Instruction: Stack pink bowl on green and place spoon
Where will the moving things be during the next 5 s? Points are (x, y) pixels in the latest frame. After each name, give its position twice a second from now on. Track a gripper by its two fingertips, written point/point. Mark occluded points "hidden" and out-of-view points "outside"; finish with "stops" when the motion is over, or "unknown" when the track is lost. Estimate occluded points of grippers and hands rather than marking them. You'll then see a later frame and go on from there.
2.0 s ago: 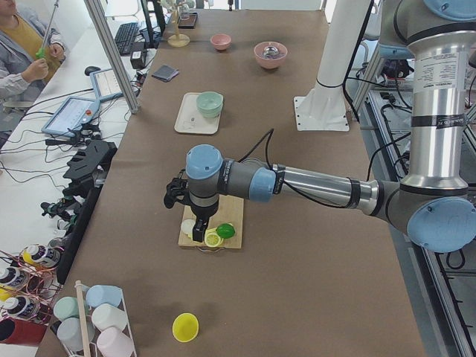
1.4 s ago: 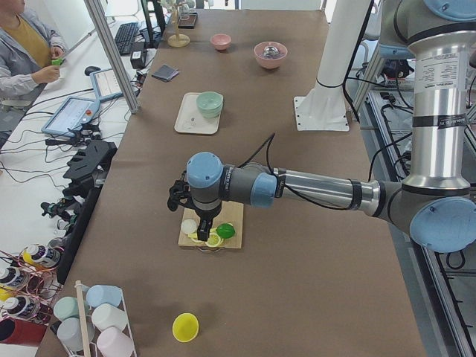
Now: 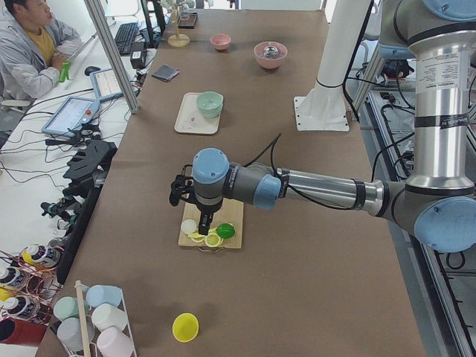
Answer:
small pink bowl: (221, 42) (221, 42) (221, 42) (222, 42) (223, 43) (216, 43) (211, 48) (211, 59) (211, 73) (211, 88) (210, 93)
robot's left gripper: (205, 229)/(212, 205) (204, 229)/(211, 204) (203, 228)/(210, 204) (202, 227)/(209, 203) (200, 226)/(208, 201) (197, 217)/(206, 195) (195, 198)/(205, 183) (191, 194)/(203, 183) stops
robot's right gripper: (232, 9)/(229, 2) (232, 16)/(230, 10) (227, 27)/(227, 20) (224, 38)/(225, 32) (226, 40)/(227, 37) (221, 39)/(221, 38) (211, 40)/(211, 40) (217, 56)/(218, 56) (226, 74)/(226, 74) (219, 86)/(219, 86) (217, 89)/(218, 89)

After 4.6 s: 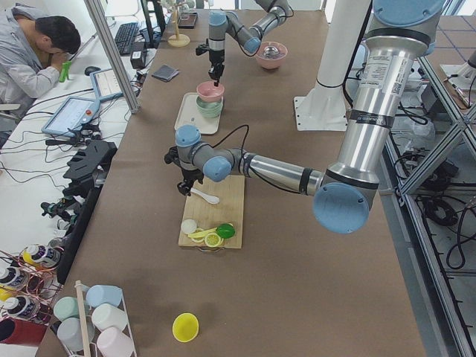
white spoon: (207, 197) (207, 197) (207, 197) (207, 196) (207, 194) (207, 192) (207, 165) (209, 119) (210, 98) stops
robot's left gripper: (189, 195)/(200, 184) (189, 194)/(200, 183) (189, 195)/(200, 184) (194, 194)/(204, 184) (197, 198)/(206, 187) (199, 193)/(202, 190) (195, 164)/(196, 163) (201, 117)/(202, 116) (197, 95)/(198, 94) (204, 95)/(205, 94) (200, 99)/(202, 90)
robot's right gripper: (218, 88)/(218, 87) (217, 90)/(218, 89) (217, 91)/(218, 91) (215, 89)/(220, 85) (209, 55)/(218, 53) (210, 46)/(218, 44) (213, 37)/(220, 36) (219, 26)/(223, 23) (223, 24)/(225, 20) stops

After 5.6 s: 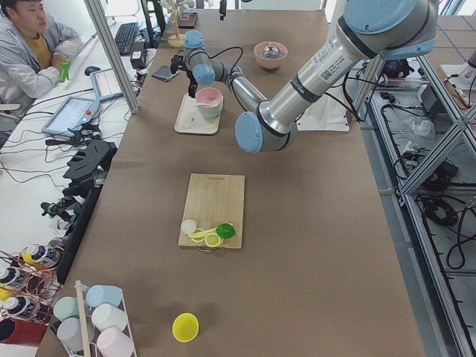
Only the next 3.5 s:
robot's left gripper: (194, 99)/(198, 85) (184, 131)/(194, 117) (184, 196)/(198, 177) (193, 234)/(202, 210) (196, 245)/(203, 219) (197, 249)/(203, 222) (198, 251)/(203, 224) (202, 251)/(207, 224)
robot's right gripper: (223, 22)/(225, 18) (223, 17)/(223, 12) (224, 14)/(223, 8) stops

